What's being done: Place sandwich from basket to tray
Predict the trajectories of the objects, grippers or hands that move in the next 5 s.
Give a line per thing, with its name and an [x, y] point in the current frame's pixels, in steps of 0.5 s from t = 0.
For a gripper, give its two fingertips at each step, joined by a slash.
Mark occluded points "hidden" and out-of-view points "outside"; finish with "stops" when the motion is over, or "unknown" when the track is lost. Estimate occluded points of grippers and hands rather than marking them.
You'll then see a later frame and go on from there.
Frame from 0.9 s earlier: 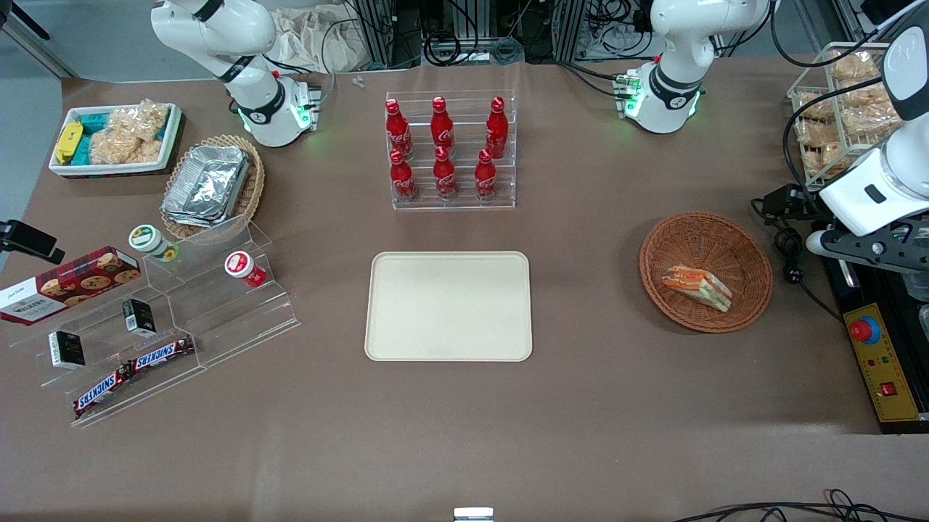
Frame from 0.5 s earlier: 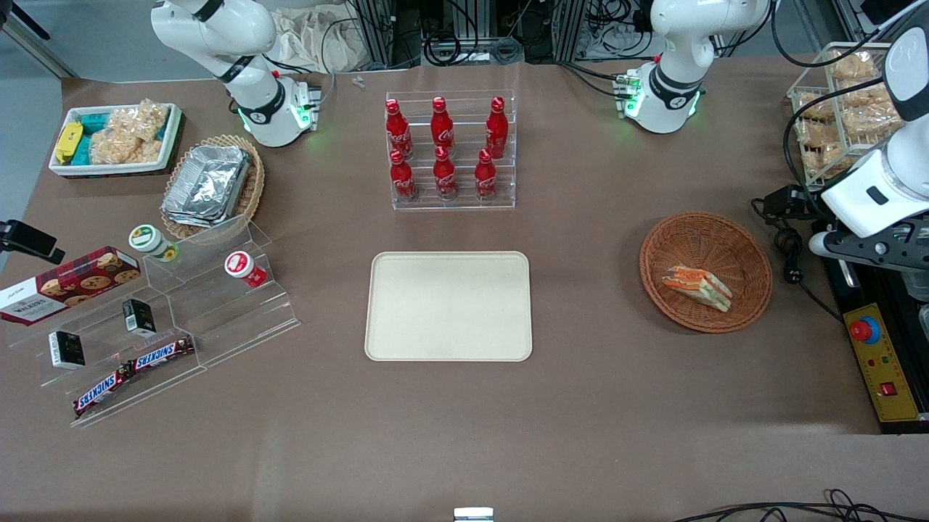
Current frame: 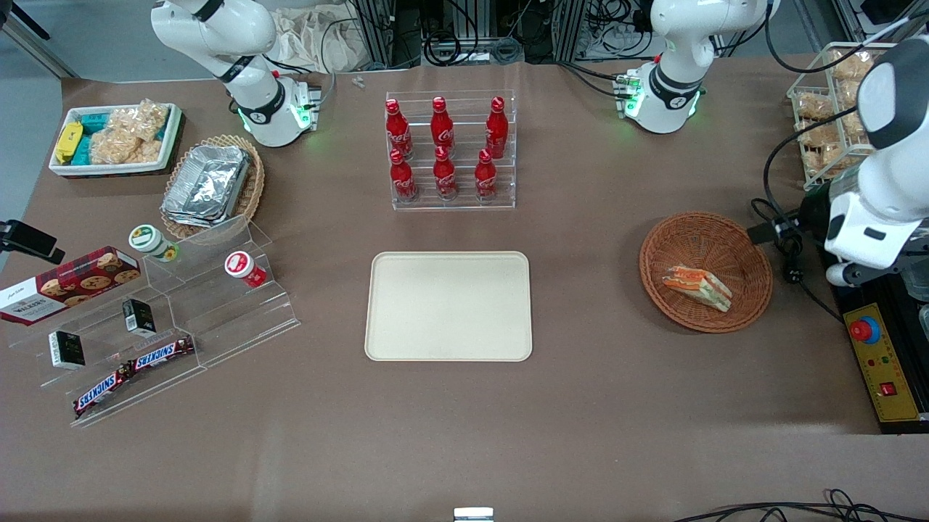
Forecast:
wrapped triangular sandwich: [697, 287] [697, 287] [697, 287] [697, 287] [697, 287] [697, 287] [705, 288] [723, 289] [686, 294] [614, 300] [543, 306]
gripper: [754, 249]/[802, 228] [734, 294]/[752, 255] [723, 307]/[731, 267] [709, 307]/[717, 269] [702, 305]/[709, 267] [699, 304]/[705, 274] [701, 297]/[703, 284] [720, 299]/[722, 291] [759, 287]/[764, 279] [645, 270]/[655, 267] [533, 291]/[542, 289]

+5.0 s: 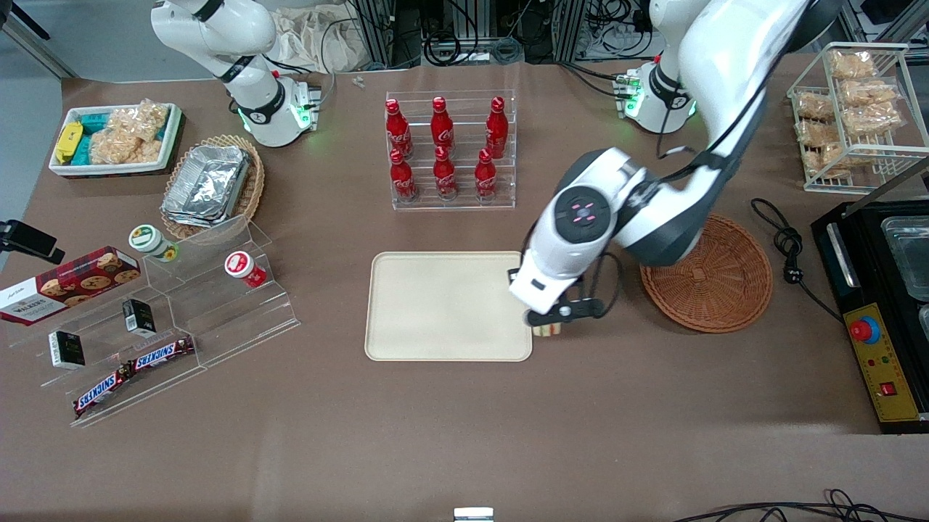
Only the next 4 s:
wrapped triangular sandwich: [543, 306] [525, 307] [508, 308] [499, 309] stops
gripper: [533, 291]/[542, 289] [497, 300]/[505, 298] [490, 300]/[497, 299] [482, 303]/[510, 298] [477, 303]/[515, 297] [477, 307]/[515, 301] [511, 314]/[555, 303] [586, 295]/[636, 284] [725, 243]/[782, 244]

